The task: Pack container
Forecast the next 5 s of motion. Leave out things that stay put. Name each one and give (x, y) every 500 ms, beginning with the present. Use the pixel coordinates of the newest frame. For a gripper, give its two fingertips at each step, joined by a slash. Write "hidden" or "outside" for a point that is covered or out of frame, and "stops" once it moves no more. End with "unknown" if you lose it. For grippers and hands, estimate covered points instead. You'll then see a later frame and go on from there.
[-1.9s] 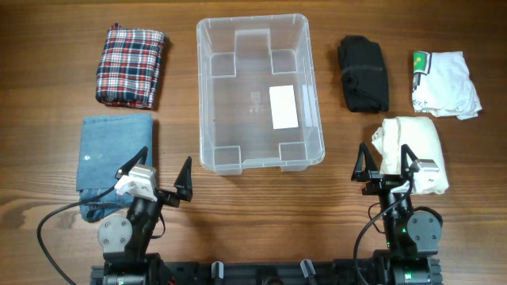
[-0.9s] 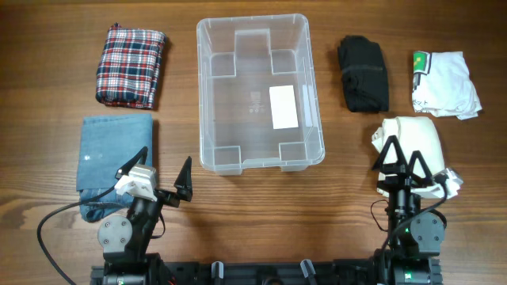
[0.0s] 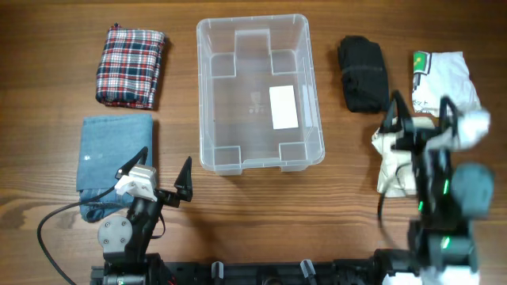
folded black garment: (364, 74) (364, 74) (364, 74) (364, 74) (364, 74) (364, 74) (364, 74) (367, 51) (350, 31) (248, 46) (234, 62)
robot's right gripper: (396, 87)/(442, 92) (368, 53)/(410, 48) (345, 67)/(383, 53) (345, 76)/(379, 60) (339, 84)/(372, 67) (341, 85)/(372, 68) (351, 82)/(369, 72) (359, 76)/(372, 71) (329, 26)/(347, 22) (237, 59)/(252, 53) (222, 71)/(237, 66)

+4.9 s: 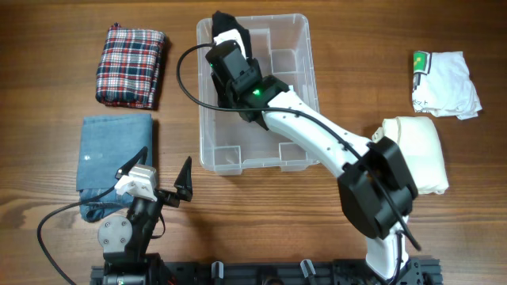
folded black garment: (234, 60) (233, 69) (232, 80) (232, 86) stops
folded white shirt with green print: (444, 85) (444, 85) (444, 85) (444, 85) (444, 85) (444, 85) (444, 85) (442, 85) (428, 80) (419, 78) (419, 78)
robot's right gripper: (222, 70)/(238, 65) (219, 72)/(240, 64) (217, 68)/(243, 58) (291, 25)/(332, 21) (463, 39)/outside (444, 66)/(479, 82) (470, 75)/(481, 81) (477, 80)/(477, 80) (460, 89)/(460, 89) (449, 64)/(456, 72) (437, 67)/(465, 76)

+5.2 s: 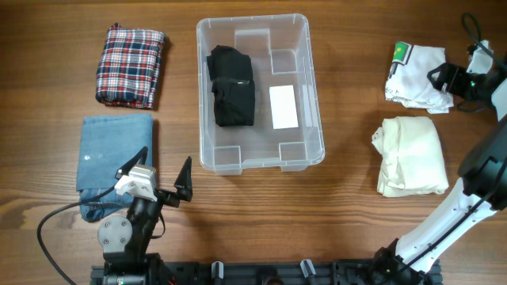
folded white shirt with green print: (419, 78) (418, 77) (412, 75) (399, 69) (346, 51) (294, 33) (282, 49) (270, 65) (272, 77) (276, 82) (276, 82)
robot's right gripper: (429, 76)/(456, 84) (422, 79)/(447, 87) (424, 83)/(434, 87) (430, 76)/(431, 77) (464, 8)/(465, 9) (300, 15)/(301, 15) (251, 51)/(253, 51) (267, 61)/(269, 61) (272, 63)/(296, 59) (275, 53)/(283, 51) (243, 68)/(248, 66)

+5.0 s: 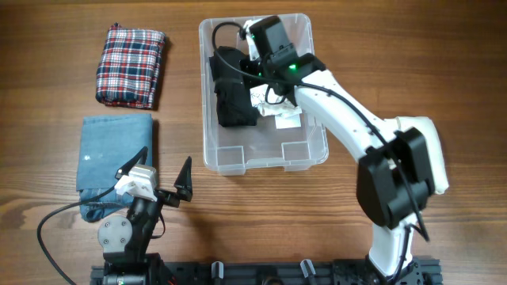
folded cream garment: (410, 156) (410, 156) (410, 156) (410, 156) (410, 156) (410, 156) (410, 156) (406, 141) (399, 116) (394, 101) (394, 101)
robot's right gripper: (243, 68)/(248, 66) (249, 79)/(254, 78) (252, 81)/(256, 80) (247, 70)/(265, 65) (328, 45)/(375, 45) (422, 100)/(453, 133) (418, 140)/(432, 176) (408, 133)/(420, 168) (401, 79)/(406, 113) (405, 63)/(440, 75) (408, 97)/(444, 102)

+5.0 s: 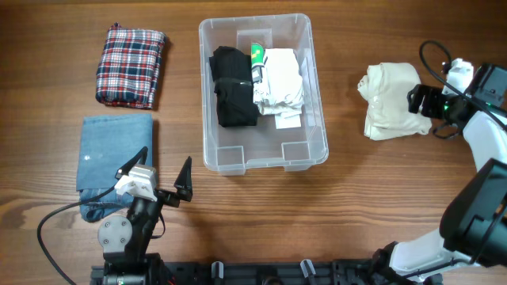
folded cream garment: (394, 101) (394, 101) (390, 100) (381, 75) (334, 59) (269, 91) (254, 107) (244, 120) stops
robot's right gripper: (408, 97)/(444, 102) (396, 99)/(427, 104) (398, 97)/(411, 100) (398, 79)/(405, 82) (347, 41)/(355, 41) (273, 87)/(284, 87) (265, 98)/(275, 99) (240, 110)/(267, 112) (239, 87)/(277, 85) (242, 81)/(281, 77) (246, 99)/(251, 98)

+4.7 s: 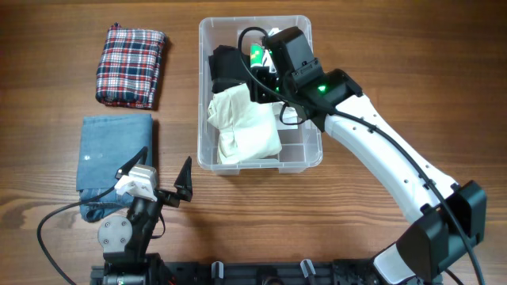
robot's left gripper: (148, 148)/(188, 158) (148, 148)/(188, 157) (148, 148)/(188, 158) (148, 148)/(188, 157) (148, 148)/(188, 157) (148, 148)/(188, 157) (148, 148)/(188, 157) (148, 148)/(188, 157) (148, 148)/(188, 157) (127, 138)/(168, 140) (77, 44)/(118, 32)
robot's right gripper: (249, 81)/(272, 78) (242, 101)/(246, 101) (231, 88)/(236, 87) (220, 113)/(225, 112) (220, 88)/(227, 87) (226, 96)/(232, 94) (250, 52)/(288, 49) (426, 35)/(462, 60) (430, 57)/(461, 84) stops

